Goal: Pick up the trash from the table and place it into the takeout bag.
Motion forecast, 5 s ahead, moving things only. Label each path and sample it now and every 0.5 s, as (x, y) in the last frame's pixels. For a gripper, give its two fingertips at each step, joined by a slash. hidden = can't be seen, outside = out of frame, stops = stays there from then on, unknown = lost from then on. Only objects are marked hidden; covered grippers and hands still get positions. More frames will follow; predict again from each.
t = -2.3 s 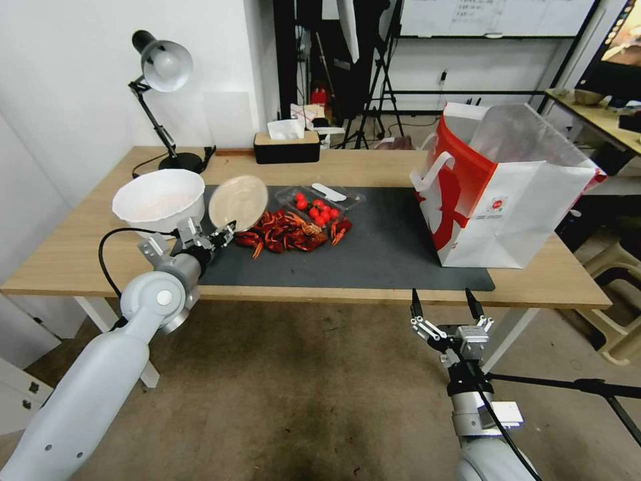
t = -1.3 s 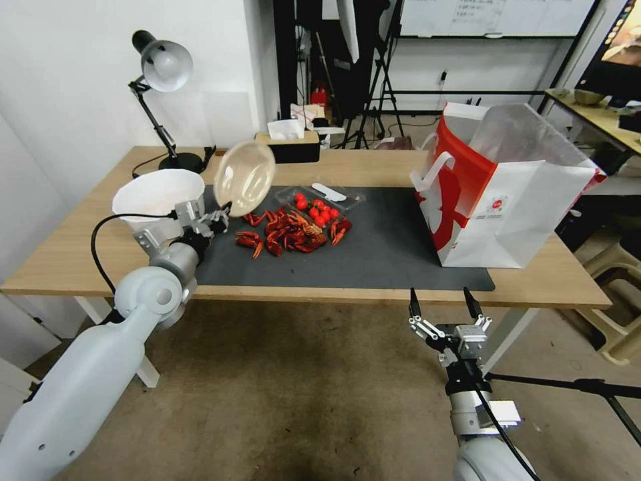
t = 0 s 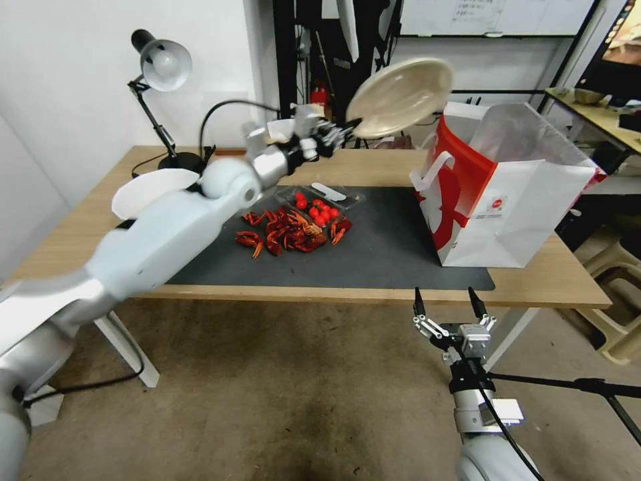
beige round plastic lid: (399, 98) (485, 83) (514, 103) (518, 114) (519, 126) (495, 165) hidden hidden hidden hidden hidden
robot's left gripper: (363, 118)/(363, 119) (429, 102)/(429, 103) (460, 114)/(460, 115) (468, 122)/(469, 122) (477, 123)/(477, 123) (471, 111)/(484, 127) (413, 90)/(444, 116) (353, 106)/(385, 124) (299, 125)/(330, 140) (266, 136)/(298, 149) (243, 164)/(276, 176)

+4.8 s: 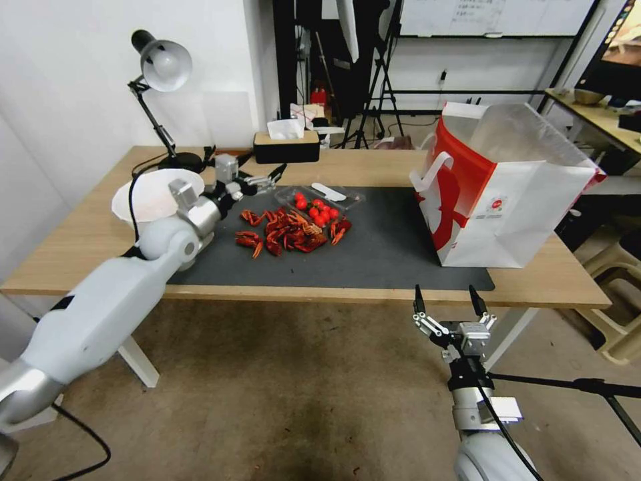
robot's left gripper: (253, 153)/(285, 165) (230, 173)/(263, 183) (213, 181)/(249, 190) (197, 196)/(235, 205) (190, 213)/(229, 221) (184, 224)/(227, 230) (170, 248)/(216, 252) (169, 264)/(215, 267) (170, 275)/(215, 278) stops

